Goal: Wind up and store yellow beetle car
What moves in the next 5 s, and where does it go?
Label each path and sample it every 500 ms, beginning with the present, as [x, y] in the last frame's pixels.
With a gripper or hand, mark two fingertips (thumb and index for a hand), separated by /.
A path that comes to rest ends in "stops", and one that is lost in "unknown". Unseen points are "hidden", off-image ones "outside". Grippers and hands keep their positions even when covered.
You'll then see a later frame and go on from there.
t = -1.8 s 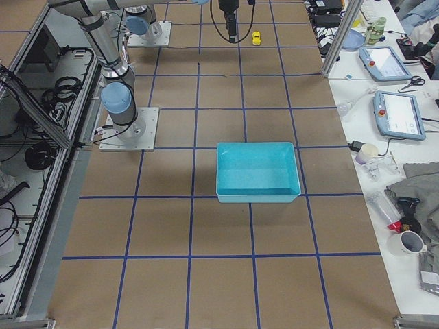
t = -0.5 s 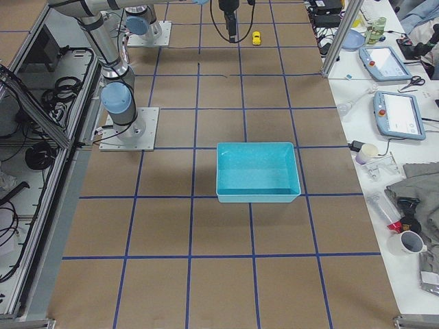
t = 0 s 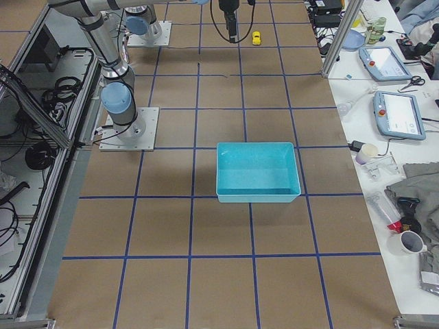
robot's left gripper: outside/[233, 1] outside outside outside outside outside outside/[243, 0] [239, 6]/[252, 11] [246, 19]/[260, 21] [250, 29]/[264, 30] [249, 35]/[263, 36]

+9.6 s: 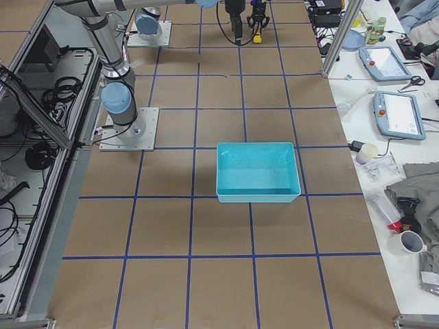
yellow beetle toy car: [257, 36] [257, 35] [256, 34] [256, 32] [257, 46] [259, 61] [264, 96] [267, 121] [269, 131] [270, 139] [270, 139]
robot's left gripper: [254, 37]/[260, 37] [253, 35]/[259, 35] [253, 34]/[259, 35] [252, 33]/[259, 34] [250, 32]/[262, 32] [254, 21]/[266, 22] outside/[260, 1] outside outside stops
robot's right gripper: [235, 32]/[238, 45] [233, 33]/[235, 45] [232, 32]/[234, 45] [233, 33]/[234, 45] [232, 32]/[234, 45] [232, 33]/[234, 45] [232, 34]/[235, 46] [233, 44]/[238, 56] [234, 55]/[240, 68] [233, 70]/[248, 78] [244, 97]/[262, 98]

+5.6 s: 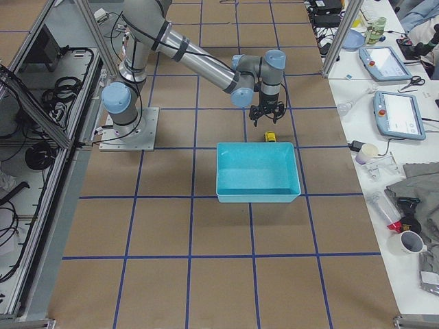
yellow beetle toy car: [270, 139] [270, 139] [270, 139] [270, 138] [270, 137] [270, 134] [270, 129] [265, 148] [261, 163] [259, 169] [258, 175]
bystander's hand: outside outside outside outside outside outside outside [407, 31]/[411, 34] [402, 30]/[404, 34] [392, 29]/[393, 34] [387, 27]/[387, 33]
robot's right gripper: [256, 125]/[274, 123] [258, 135]/[276, 134] [260, 137]/[277, 137] [261, 139]/[274, 139] [264, 139]/[272, 139] [265, 124]/[274, 123] [265, 114]/[274, 113] [259, 145]/[269, 145] [255, 167]/[265, 168] [254, 169]/[264, 170] [244, 141]/[266, 143]

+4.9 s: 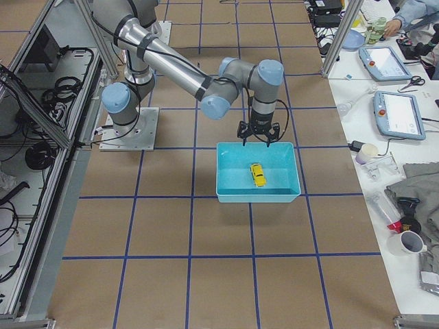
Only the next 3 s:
bystander's hand: [384, 28]/[383, 34] [406, 22]/[408, 27] outside outside outside outside outside
robot's right gripper: [245, 146]/[267, 147] [233, 107]/[257, 110] [235, 71]/[255, 78] [239, 48]/[249, 60] [240, 40]/[244, 54] [247, 40]/[248, 54] [248, 39]/[250, 52]

